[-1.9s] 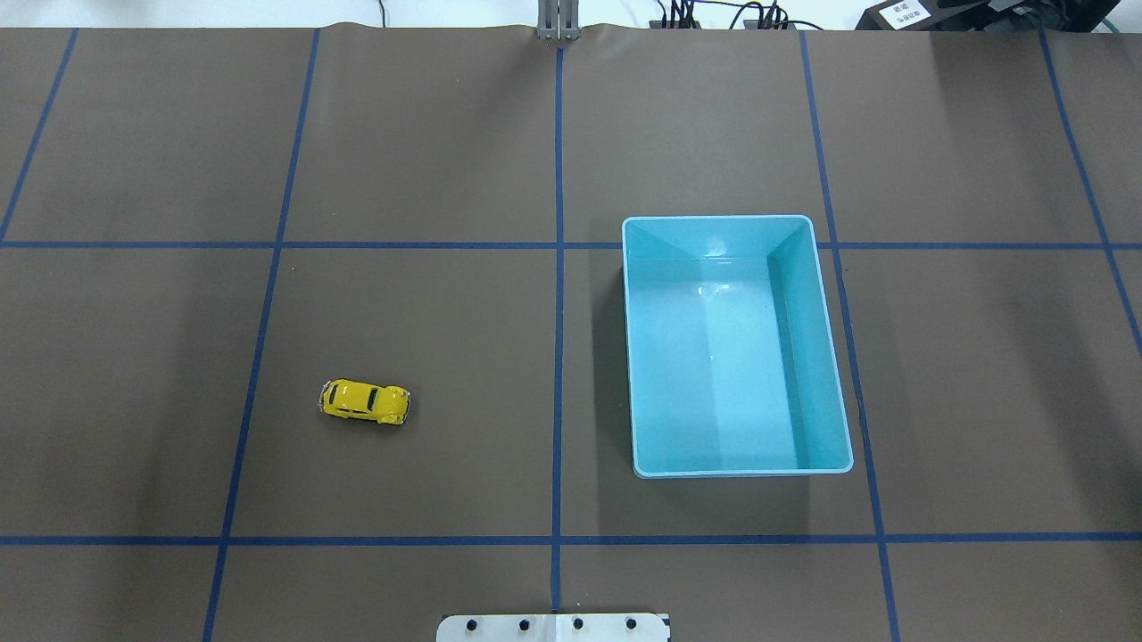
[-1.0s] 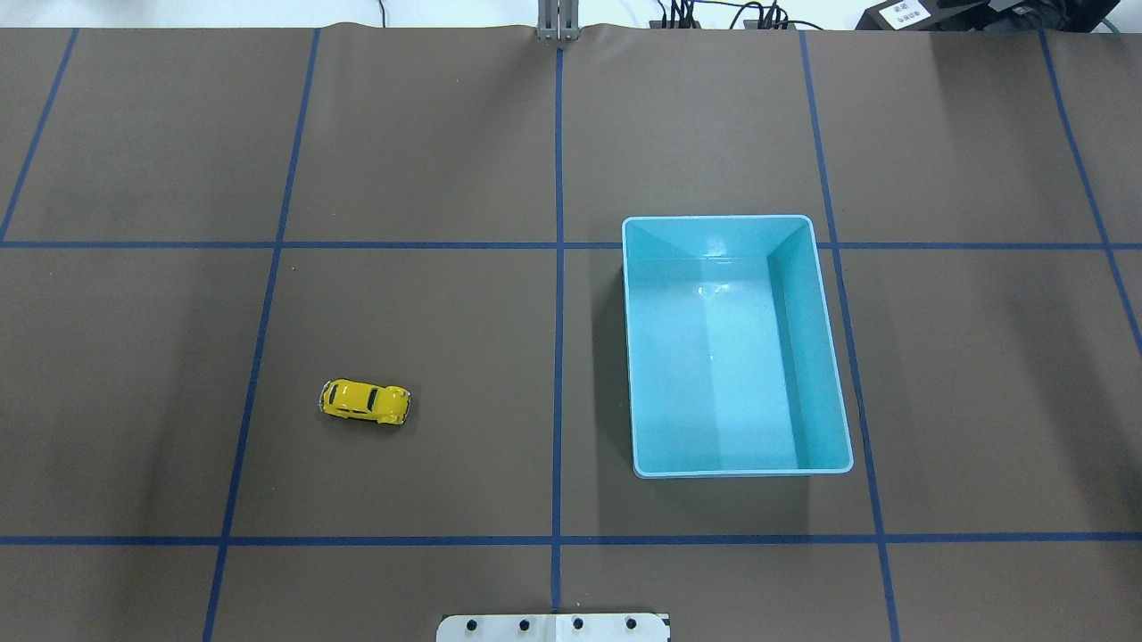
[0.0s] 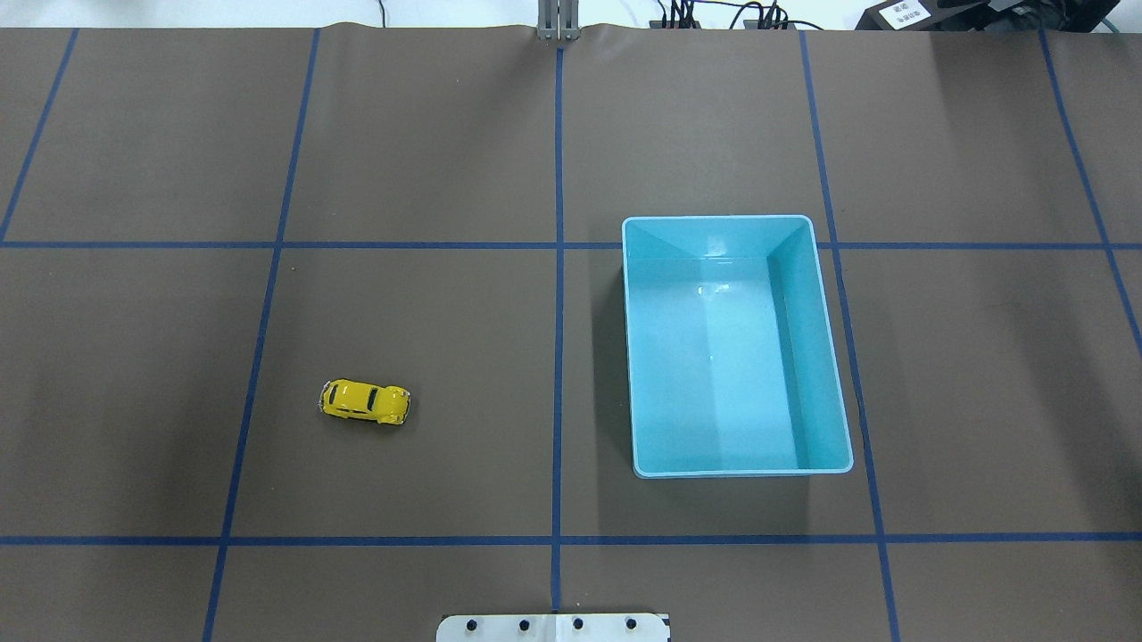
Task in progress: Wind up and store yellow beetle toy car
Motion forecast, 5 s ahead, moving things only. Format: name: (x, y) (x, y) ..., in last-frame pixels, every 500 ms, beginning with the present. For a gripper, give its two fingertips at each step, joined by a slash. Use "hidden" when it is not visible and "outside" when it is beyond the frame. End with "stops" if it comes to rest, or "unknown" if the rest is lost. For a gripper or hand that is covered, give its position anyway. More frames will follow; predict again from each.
robot's left gripper: outside outside outside (32, 180)/(80, 216) (138, 214)/(171, 269) (201, 222)/(221, 287) (262, 254)/(263, 325) (315, 283)/(302, 356) (356, 326)/(338, 399) (372, 355)/(355, 425) (382, 356)/(366, 422)

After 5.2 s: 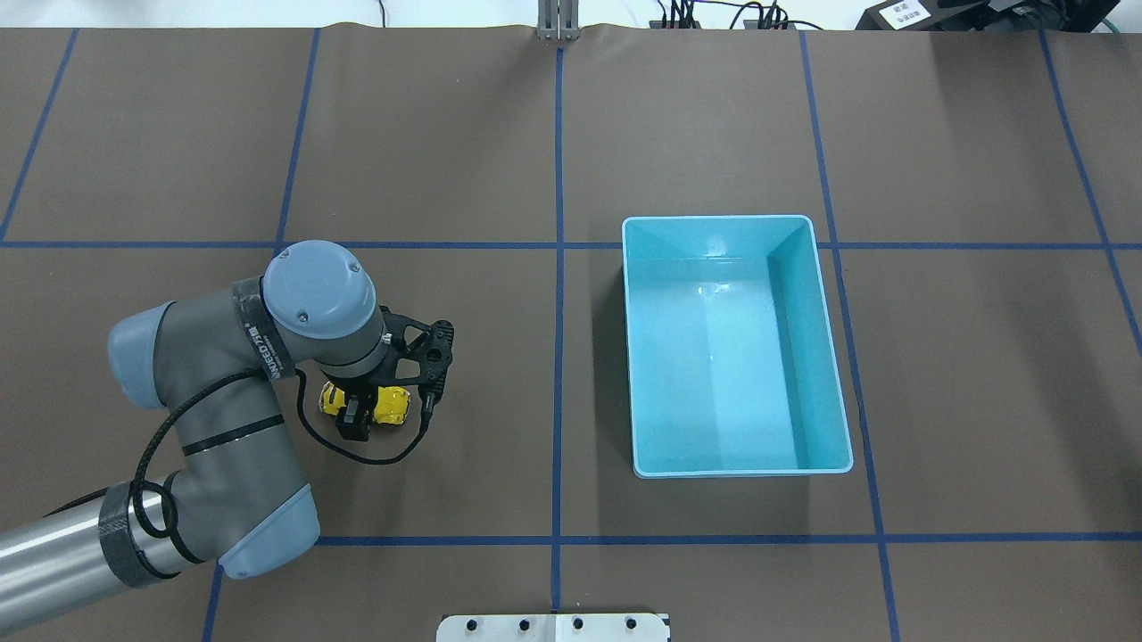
yellow beetle toy car: (364, 401) (364, 401) (365, 402) (365, 403) (364, 403) (364, 403) (362, 404) (351, 408) (334, 406) (339, 398) (344, 396)
robot's left gripper: (385, 356)/(370, 421) (388, 356)/(373, 420) (394, 356)/(379, 418) (395, 361)/(381, 417) (391, 366)/(376, 423) (392, 373)/(379, 423) (393, 386)/(383, 423) (378, 392)/(368, 428) (363, 386)/(354, 423) (370, 379)/(364, 416) (367, 372)/(362, 409)

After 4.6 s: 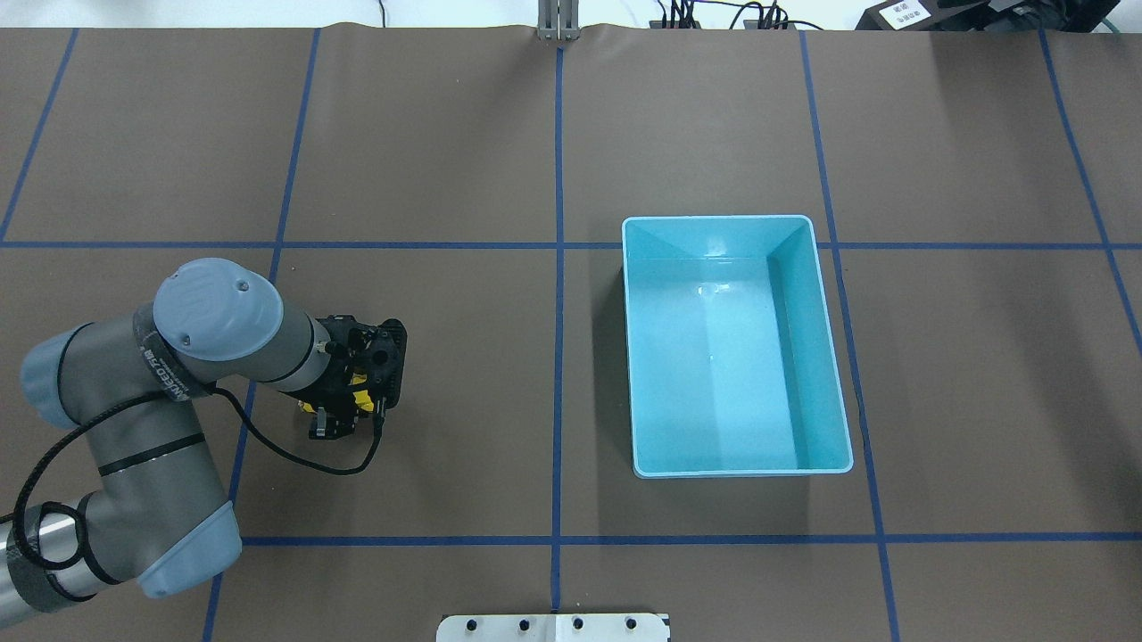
yellow beetle toy car: (341, 396) (345, 396) (347, 396) (332, 399) (317, 401) (289, 405) (269, 408) (255, 411) (284, 411) (401, 406) (485, 402)
robot's left gripper: (369, 376)/(363, 413) (367, 372)/(362, 408) (373, 370)/(369, 406) (366, 373)/(362, 408) (346, 381)/(341, 417) (314, 385)/(308, 420) (294, 388)/(288, 423) (279, 394)/(272, 429) (272, 374)/(261, 437) (264, 369)/(252, 434) (251, 355)/(241, 420)

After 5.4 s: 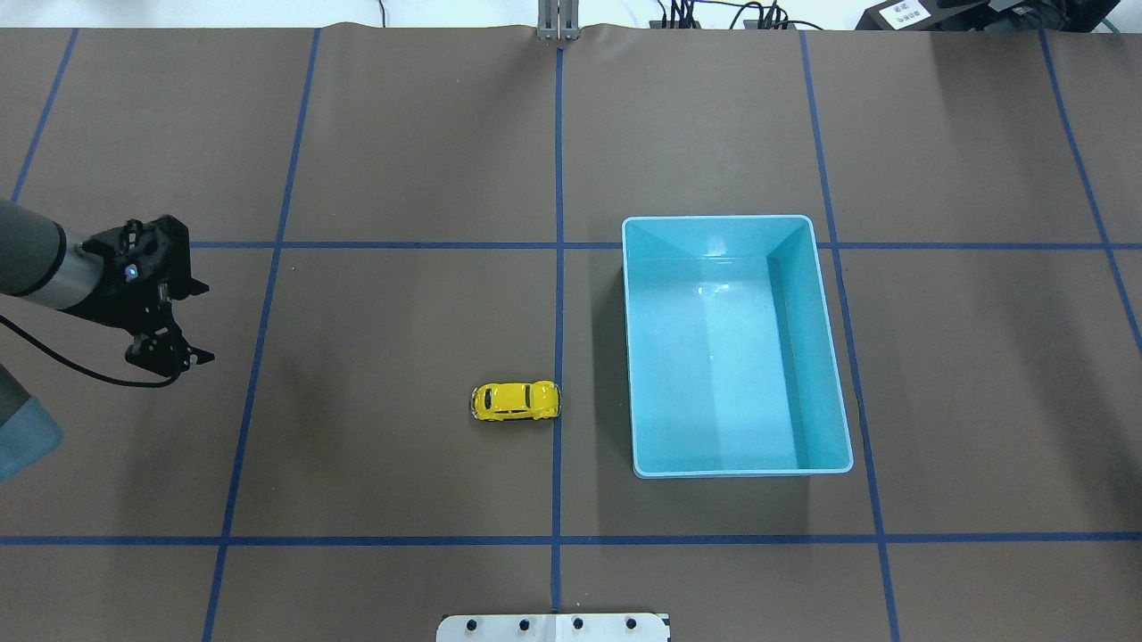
robot's left gripper: (206, 295)/(210, 358) (88, 223)/(121, 273) outside outside outside outside outside outside outside outside outside
robot's right gripper: outside outside (1132, 204)/outside (907, 208)/(955, 163) (750, 251)/(790, 192) (688, 278)/(721, 211) (652, 309)/(676, 237) (584, 349)/(604, 276) (514, 388)/(533, 323) (509, 417)/(524, 352) (510, 423)/(523, 358)

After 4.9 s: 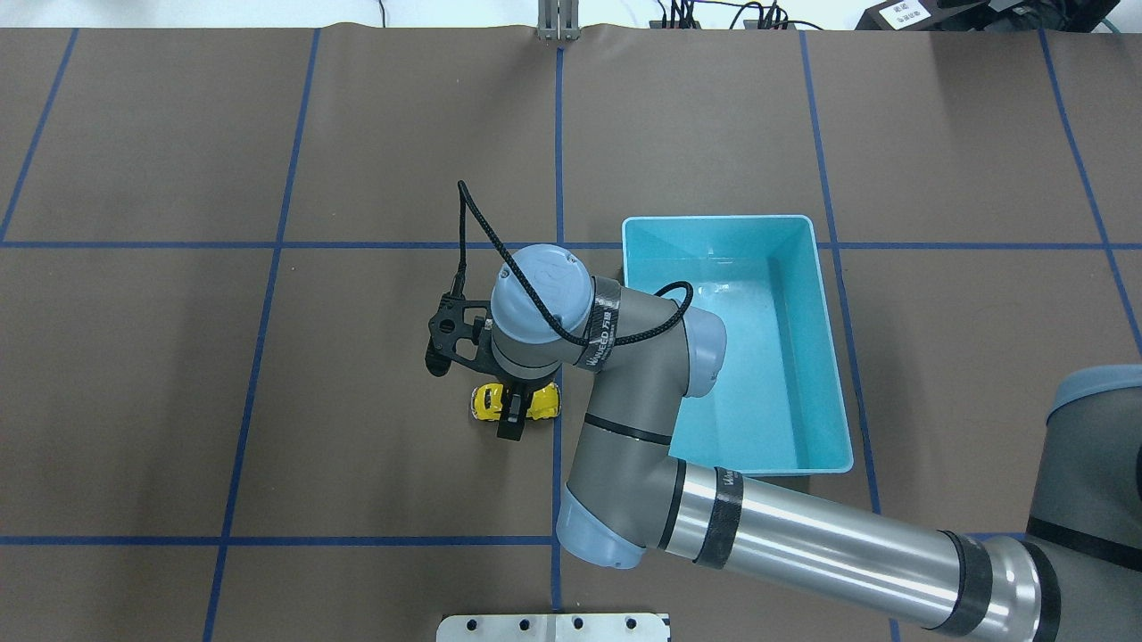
yellow beetle toy car: (516, 401) (516, 401) (513, 404) (507, 396) (565, 381) (673, 357) (711, 342) (719, 346) (717, 362) stops
robot's right gripper: (511, 420)/(524, 356) (509, 438)/(521, 373) (505, 422)/(511, 386) (499, 411)/(505, 377) (549, 395)/(557, 357) (669, 372)/(674, 334) (712, 356)/(715, 321) (717, 359)/(718, 328) (718, 386)/(722, 323) (810, 362)/(818, 295) (981, 298)/(1007, 244)

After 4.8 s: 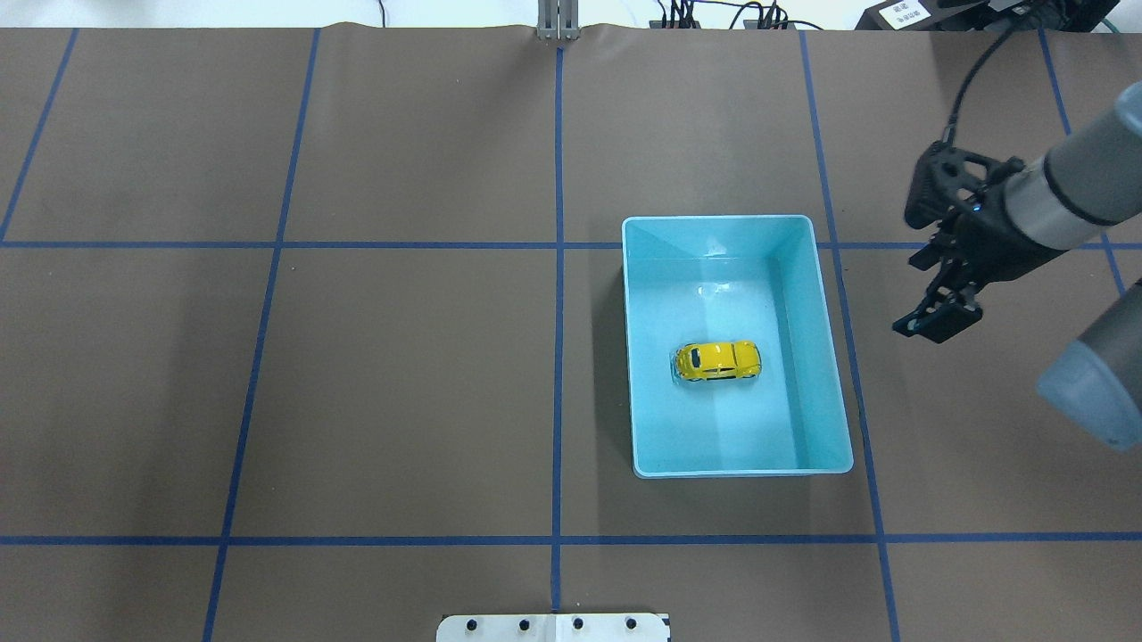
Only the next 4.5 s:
robot's right gripper: (897, 331)/(912, 269) (1067, 265)/(1108, 218) outside outside outside outside outside outside outside outside

